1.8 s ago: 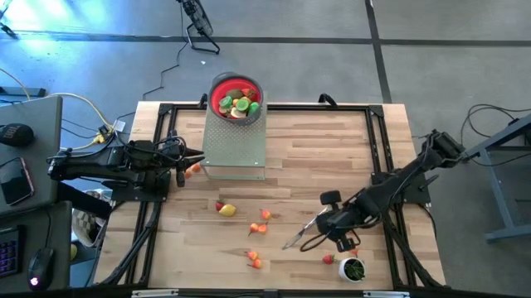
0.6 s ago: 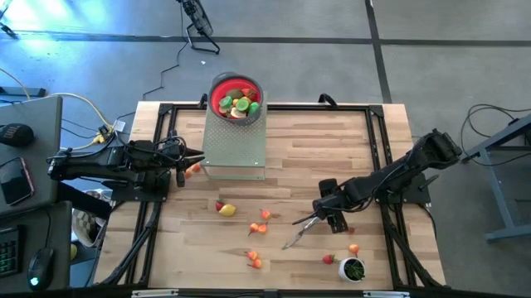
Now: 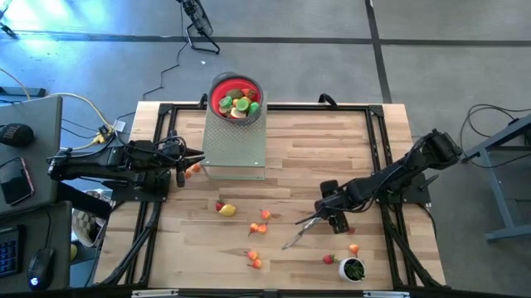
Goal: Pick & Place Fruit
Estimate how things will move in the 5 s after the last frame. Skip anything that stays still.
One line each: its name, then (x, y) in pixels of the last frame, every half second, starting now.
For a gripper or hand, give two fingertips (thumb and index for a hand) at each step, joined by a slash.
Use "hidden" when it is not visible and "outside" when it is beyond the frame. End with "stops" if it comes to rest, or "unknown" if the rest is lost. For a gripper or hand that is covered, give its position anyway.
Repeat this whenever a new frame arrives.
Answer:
silver knife: (304, 229) (304, 229) (302, 222) (301, 219) (298, 222) (281, 203) (266, 168) (244, 154) (240, 152) (236, 150) (234, 147)
robot's left gripper: (204, 153)/(205, 157) (204, 153)/(205, 157) (204, 153)/(205, 157) (204, 153)/(205, 157) (204, 153)/(205, 157) (204, 155)/(204, 159) (203, 156)/(204, 160) (204, 158)/(204, 161) (204, 166)/(204, 169) stops
robot's right gripper: (327, 219)/(324, 207) (327, 216)/(324, 207) (326, 214)/(325, 209) (327, 215)/(326, 213) (322, 219)/(321, 217) (303, 201)/(303, 199) (291, 168)/(291, 165) (273, 153)/(273, 150) (263, 139)/(263, 137) (260, 140)/(259, 138) (259, 137)/(258, 135)

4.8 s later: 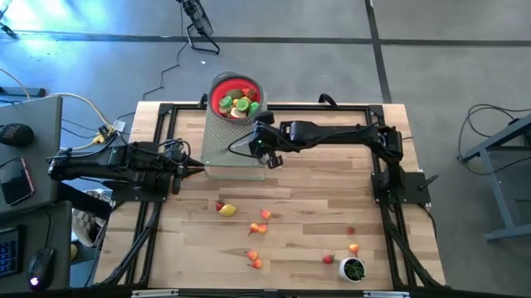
robot's left gripper: (204, 166)/(204, 169) (204, 166)/(204, 169) (204, 166)/(204, 169) (204, 166)/(204, 169) (204, 166)/(204, 169) (205, 166)/(205, 170) (202, 180)/(200, 184) stops
robot's right gripper: (260, 141)/(260, 139) (259, 137)/(259, 133) (261, 140)/(260, 131) (260, 153)/(259, 146) (262, 154)/(261, 147) (269, 157)/(268, 150) (280, 165)/(280, 162) (281, 173)/(281, 173) (283, 171)/(283, 171) (295, 174)/(295, 174) (296, 182)/(296, 182)

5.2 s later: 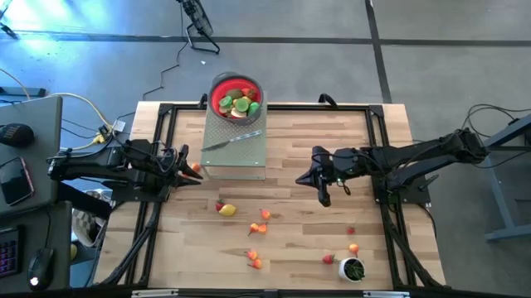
robot's left gripper: (203, 179)/(201, 183) (203, 179)/(201, 183) (204, 177)/(202, 181) (204, 174)/(203, 178) (205, 169)/(204, 173) (204, 169)/(204, 173) (204, 169)/(204, 173) (204, 165)/(204, 169) stops
robot's right gripper: (296, 182)/(296, 182) (297, 182)/(297, 182) (325, 187)/(325, 187) (356, 209)/(356, 209) (359, 223)/(363, 222) (348, 226)/(364, 224) (345, 229)/(359, 228) (345, 235)/(359, 233) stops

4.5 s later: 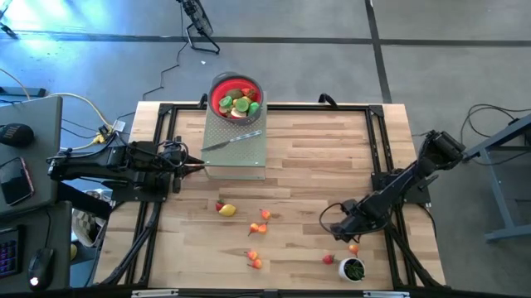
small red berry: hidden hidden hidden hidden hidden hidden hidden (281, 163) (275, 134) (255, 114) hidden
robot's right gripper: (347, 234)/(355, 232) (345, 235)/(355, 232) (344, 230)/(355, 228) (344, 231)/(352, 229) (344, 232)/(349, 230) (332, 229)/(336, 227) (305, 206)/(308, 203) (278, 167)/(279, 163) (272, 135)/(274, 131) (253, 115)/(256, 111) (234, 99)/(236, 93)

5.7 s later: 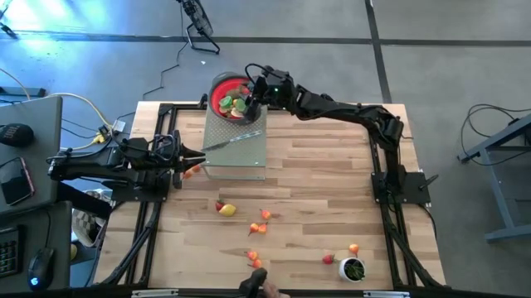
human hand: (261, 293)/(265, 283) (271, 296)/(275, 291) outside outside outside outside outside outside outside outside outside
robot's left gripper: (206, 155)/(206, 159) (206, 155)/(206, 159) (206, 155)/(206, 159) (206, 155)/(206, 159) (206, 155)/(206, 159) (206, 155)/(206, 159) (205, 150)/(205, 154) (203, 143)/(204, 147) stops
robot's right gripper: (237, 94)/(242, 85) (242, 97)/(249, 85) (256, 117)/(258, 111) (265, 140)/(265, 139) (303, 154)/(303, 154) (333, 185)/(333, 184) (351, 194)/(352, 194) (365, 218)/(365, 218) (365, 242)/(365, 242) (359, 243)/(367, 243) (349, 243)/(366, 244)

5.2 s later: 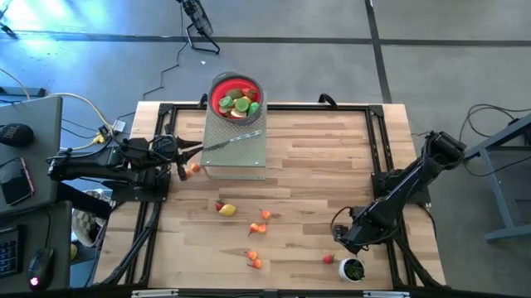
robot's right gripper: (347, 242)/(364, 243) (347, 247)/(363, 247) (348, 254)/(364, 252) (346, 250)/(361, 248) (347, 247)/(362, 244) (349, 248)/(359, 247) (350, 249)/(357, 247) (349, 249)/(356, 248) (340, 241)/(345, 239) (313, 196)/(318, 195) (296, 139)/(299, 136)

